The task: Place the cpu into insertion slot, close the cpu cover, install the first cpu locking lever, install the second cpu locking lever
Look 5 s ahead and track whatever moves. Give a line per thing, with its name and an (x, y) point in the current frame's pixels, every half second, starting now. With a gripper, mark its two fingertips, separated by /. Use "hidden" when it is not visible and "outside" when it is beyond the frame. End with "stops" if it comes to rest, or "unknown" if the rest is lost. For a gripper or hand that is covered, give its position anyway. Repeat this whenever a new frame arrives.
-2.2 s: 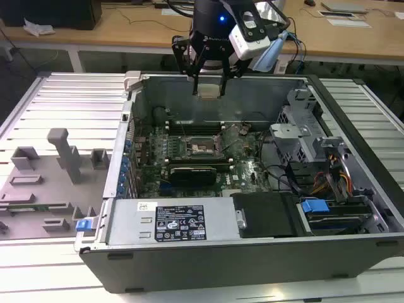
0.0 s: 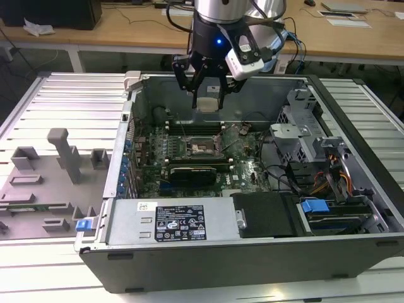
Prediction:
silver CPU chip: (207, 105) (207, 107) (207, 110) (208, 112) (208, 115) (207, 117) (207, 118) (207, 120) (207, 122) (207, 123) (208, 125)
gripper: (218, 107)/(196, 106) (219, 111)/(197, 108) (219, 114)/(198, 110) (220, 117)/(200, 111) (220, 120)/(201, 112) (220, 122)/(202, 113) (220, 125)/(204, 115) (219, 127)/(206, 116) (219, 130)/(207, 117) (218, 132)/(208, 119) (218, 134)/(210, 120)

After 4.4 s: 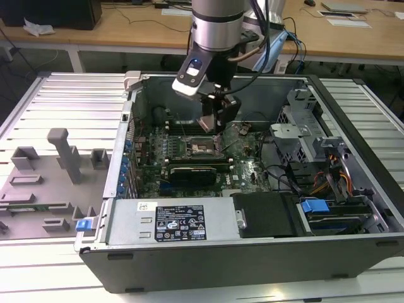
silver CPU chip: (207, 123) (207, 125) (208, 128) (207, 131) (207, 134) (207, 138) (206, 140) (205, 141) (204, 142) stops
gripper: (218, 131)/(208, 118) (218, 133)/(209, 120) (216, 137)/(211, 123) (215, 142)/(211, 128) (212, 146)/(209, 132) (211, 149)/(208, 135) (209, 150)/(207, 136) (208, 151)/(206, 137) (207, 151)/(204, 137) stops

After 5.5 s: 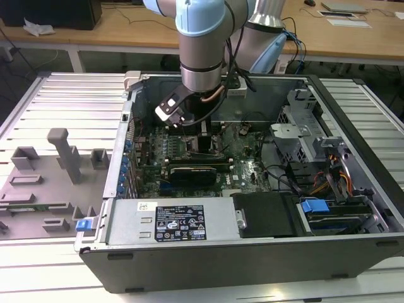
gripper: (204, 154)/(202, 141) (204, 154)/(202, 141) (203, 155)/(202, 142) (203, 155)/(202, 141) (203, 155)/(202, 141) (203, 155)/(202, 140) (204, 152)/(203, 137) (204, 151)/(203, 137) (204, 148)/(203, 142) (203, 144)/(203, 144) (203, 144)/(203, 144)

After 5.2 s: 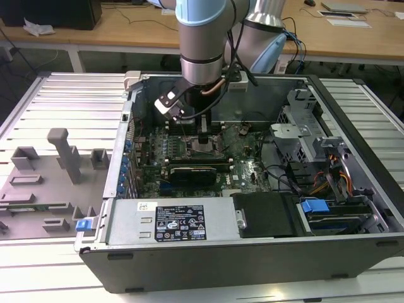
gripper: (203, 143)/(203, 143) (204, 137)/(204, 137) (205, 132)/(205, 132) stops

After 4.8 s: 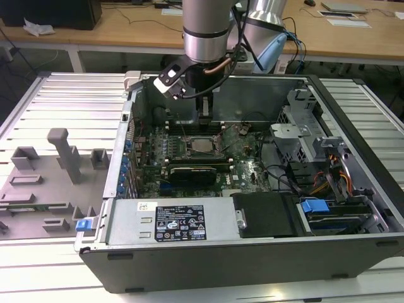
gripper: (203, 130)/(203, 130) (205, 130)/(205, 130) (211, 130)/(211, 130) (218, 130)/(218, 130) (221, 130)/(221, 130) (221, 129)/(221, 129) (221, 128)/(221, 128) (222, 128)/(222, 128) (228, 128)/(228, 128) (240, 128)/(240, 128) (245, 128)/(245, 128)

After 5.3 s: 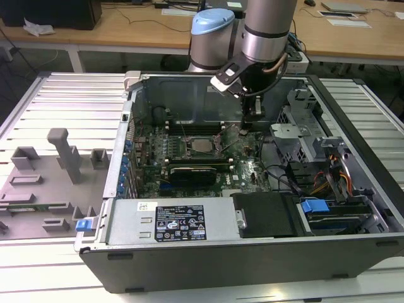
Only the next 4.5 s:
metal CPU socket cover: (228, 138) (228, 138) (228, 138) (228, 138) (222, 139) (216, 141) (211, 143) (205, 145) stops
gripper: (246, 129)/(245, 128) (245, 131)/(245, 131) (244, 135)/(244, 135) (243, 136)/(243, 136) (236, 136)/(236, 136) (233, 136)/(233, 136) (226, 136)/(226, 136) (222, 136)/(222, 136) stops

